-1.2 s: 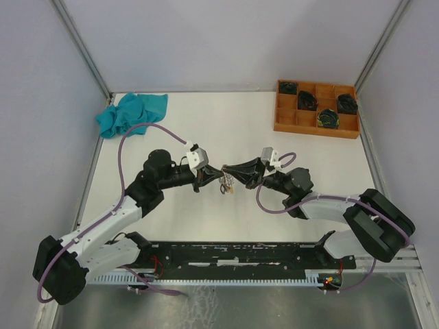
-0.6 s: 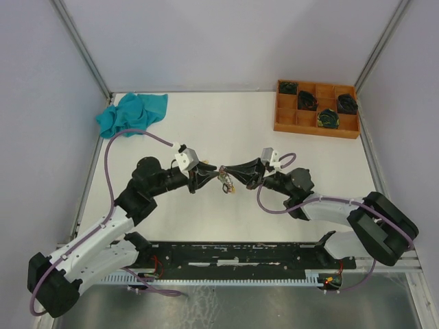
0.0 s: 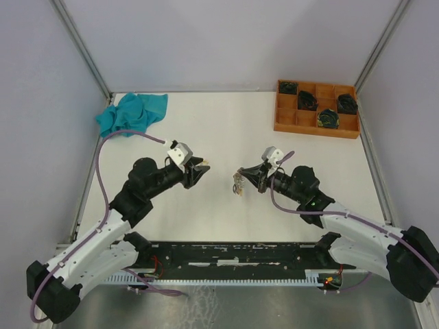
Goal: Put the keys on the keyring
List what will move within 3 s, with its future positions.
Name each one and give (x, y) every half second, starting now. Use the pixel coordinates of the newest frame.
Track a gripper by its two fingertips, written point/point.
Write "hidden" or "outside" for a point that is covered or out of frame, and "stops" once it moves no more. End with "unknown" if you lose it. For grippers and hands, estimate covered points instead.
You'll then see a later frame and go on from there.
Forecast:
large keyring with tagged keys: (238, 183) (249, 185) (254, 187) (257, 189) stops
robot's left gripper: (203, 159)/(209, 166) (177, 150)/(191, 158) (169, 148)/(186, 156) (161, 147)/(185, 156) (148, 149)/(173, 153) (139, 152)/(164, 155) (140, 153)/(165, 155)
robot's right gripper: (241, 170)/(241, 170) (245, 169)/(245, 169) (246, 159)/(246, 159) (260, 172)/(264, 171) (269, 163)/(292, 160) (288, 169)/(313, 165) (290, 171)/(316, 167)

